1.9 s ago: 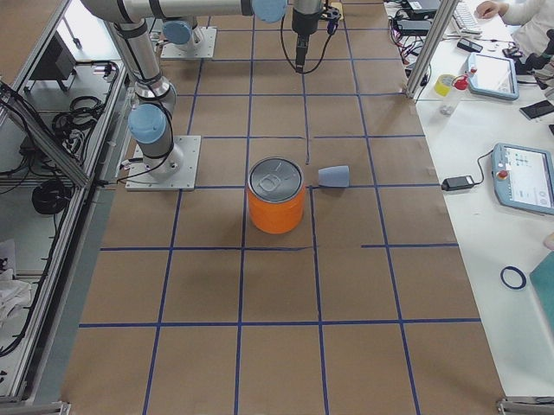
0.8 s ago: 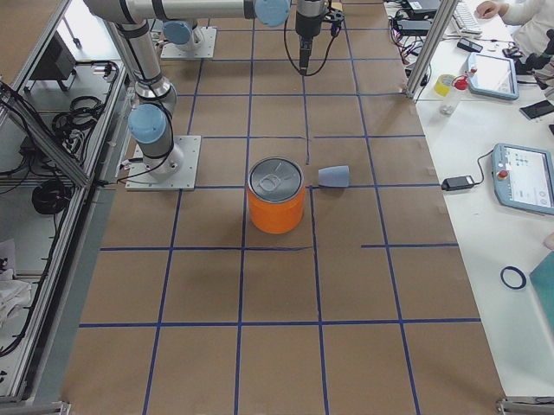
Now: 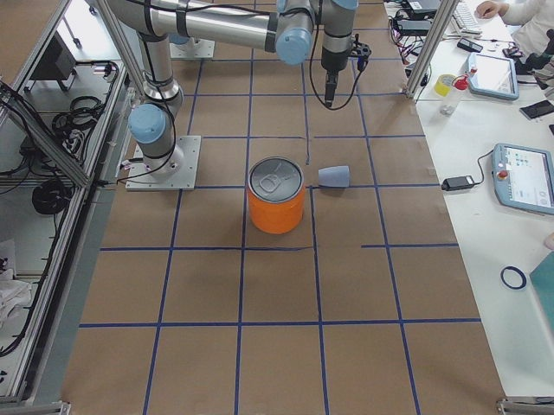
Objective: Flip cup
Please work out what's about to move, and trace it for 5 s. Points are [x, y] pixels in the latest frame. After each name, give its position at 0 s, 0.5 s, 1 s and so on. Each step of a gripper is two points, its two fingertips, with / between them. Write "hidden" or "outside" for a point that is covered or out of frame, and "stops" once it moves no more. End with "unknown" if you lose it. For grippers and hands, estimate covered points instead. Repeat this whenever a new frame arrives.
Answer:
light blue cup: [334, 176] [334, 176] [334, 176] [334, 176] [334, 176] [334, 176] [334, 176] [334, 176] [333, 175] [333, 173] [330, 156]
robot's right gripper: [332, 90]/[329, 108] [348, 129]/[344, 147] [350, 153]/[351, 171] [346, 161]/[346, 180] [341, 165]/[343, 184] [341, 169]/[342, 188] [340, 170]/[341, 189] [340, 172]/[341, 190] [340, 176]/[341, 189] [340, 178]/[340, 184] [337, 163]/[338, 169]

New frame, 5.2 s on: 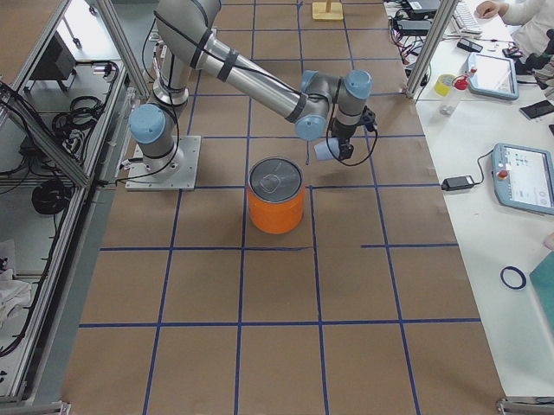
light blue cup: [329, 150] [322, 127] [315, 104] [309, 81] [307, 79] stops
robot's right gripper: [336, 153]/[338, 158] [326, 123]/[330, 128] [317, 95]/[323, 98] [306, 77]/[313, 78] [303, 78]/[309, 77] [304, 79]/[310, 78] [303, 78]/[309, 77] [303, 79]/[309, 79] [302, 81]/[308, 80] [296, 77]/[311, 77] [295, 72]/[314, 71]

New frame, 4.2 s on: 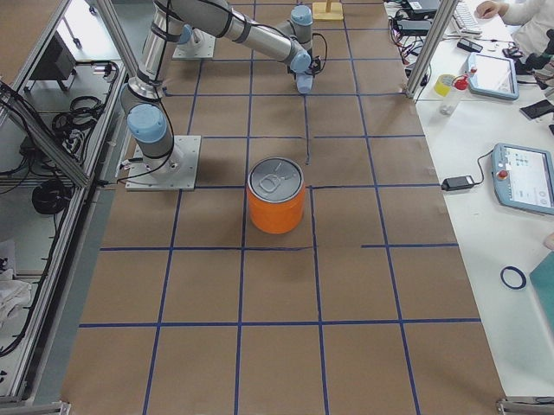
robot's left gripper: outside outside outside outside outside/[303, 4] [303, 23]/[304, 27] [308, 41]/[310, 41] [308, 55]/[312, 51] [305, 63]/[310, 58] [306, 69]/[310, 64] [306, 72]/[308, 70]
robot's right gripper: [300, 80]/[309, 79] [294, 76]/[313, 75] [297, 69]/[316, 68] [303, 64]/[324, 67] [303, 60]/[321, 70] [297, 56]/[310, 71] [294, 54]/[301, 70] [292, 53]/[297, 70] stops

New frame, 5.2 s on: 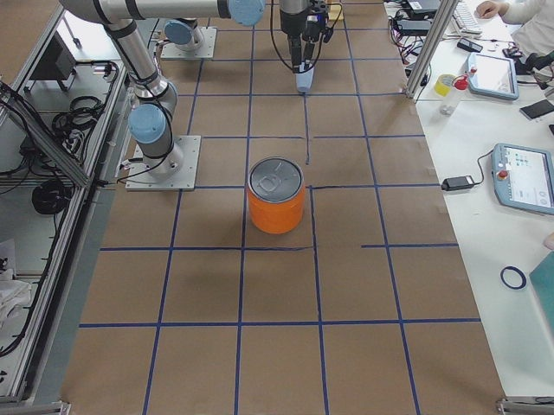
light blue cup: [304, 77] [316, 59] [327, 42] [333, 32] [333, 30] [333, 28] [332, 29] stops
robot's left gripper: [307, 71]/[307, 70] [313, 65]/[313, 64] [331, 40]/[331, 40] [333, 27]/[333, 28] [333, 30]/[332, 30] [333, 29]/[332, 30] [332, 31]/[331, 32] [330, 33]/[329, 34] [333, 21]/[329, 31] [323, 3]/[320, 13] outside

